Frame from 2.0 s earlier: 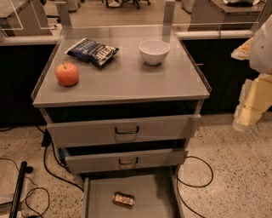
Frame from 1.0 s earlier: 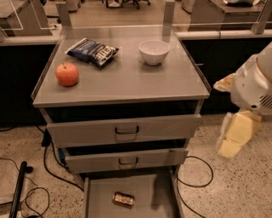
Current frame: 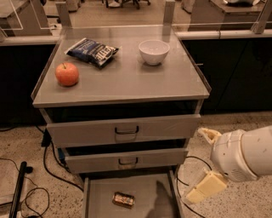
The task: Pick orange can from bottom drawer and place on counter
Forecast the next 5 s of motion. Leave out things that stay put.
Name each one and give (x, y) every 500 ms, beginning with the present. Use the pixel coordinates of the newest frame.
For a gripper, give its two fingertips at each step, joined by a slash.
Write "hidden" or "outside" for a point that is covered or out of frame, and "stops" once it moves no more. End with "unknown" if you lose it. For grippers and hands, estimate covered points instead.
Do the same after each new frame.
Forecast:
robot gripper: (198, 130)/(184, 201) (200, 126)/(184, 195) (197, 126)/(179, 192) (190, 130)/(172, 191) (181, 137)/(167, 193) (174, 144)/(163, 197) (168, 152)/(160, 202) (161, 161)/(153, 208) (157, 170)/(150, 214) (153, 178)/(147, 216) (151, 182)/(145, 216)

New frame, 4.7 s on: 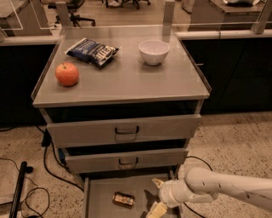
robot gripper: (152, 180)/(146, 216) (150, 183)/(145, 216) (147, 184)/(142, 216) (144, 183)/(137, 216) (142, 182)/(133, 216) (140, 183)/(130, 216) (137, 184)/(127, 216) (135, 186)/(126, 216) (132, 189)/(124, 216) (131, 191)/(125, 212) (131, 194)/(125, 208)

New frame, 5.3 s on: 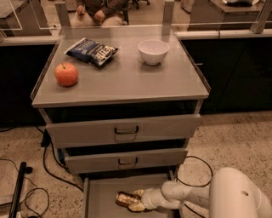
orange can: (127, 200) (133, 196) (141, 192) (146, 186) (154, 179) (161, 172) (168, 169) (173, 159) (175, 147) (171, 132) (165, 105)
robot gripper: (133, 192)/(129, 207) (139, 189)/(135, 204) (146, 184)/(143, 200) (151, 177)/(148, 194) (159, 169)/(156, 188) (167, 163)/(164, 182) (174, 159)/(171, 179) (179, 149)/(176, 170) (180, 136)/(178, 159) (176, 119)/(175, 145) (170, 90)/(170, 119)

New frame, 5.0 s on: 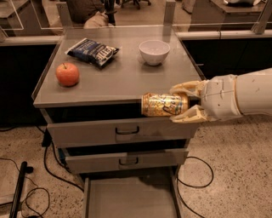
orange can: (165, 105) (156, 96) (147, 88) (135, 75) (125, 69) (123, 68) (128, 66) (126, 66) (124, 69) (122, 72) (122, 73)
robot gripper: (170, 90)/(170, 119) (161, 82)/(162, 110) (153, 73)/(153, 101) (141, 63)/(140, 88) (132, 57)/(130, 81) (131, 56)/(127, 79) (137, 55)/(131, 75) (135, 55)/(129, 75) (132, 58)/(128, 78) (130, 60)/(127, 80) (129, 62)/(127, 84)

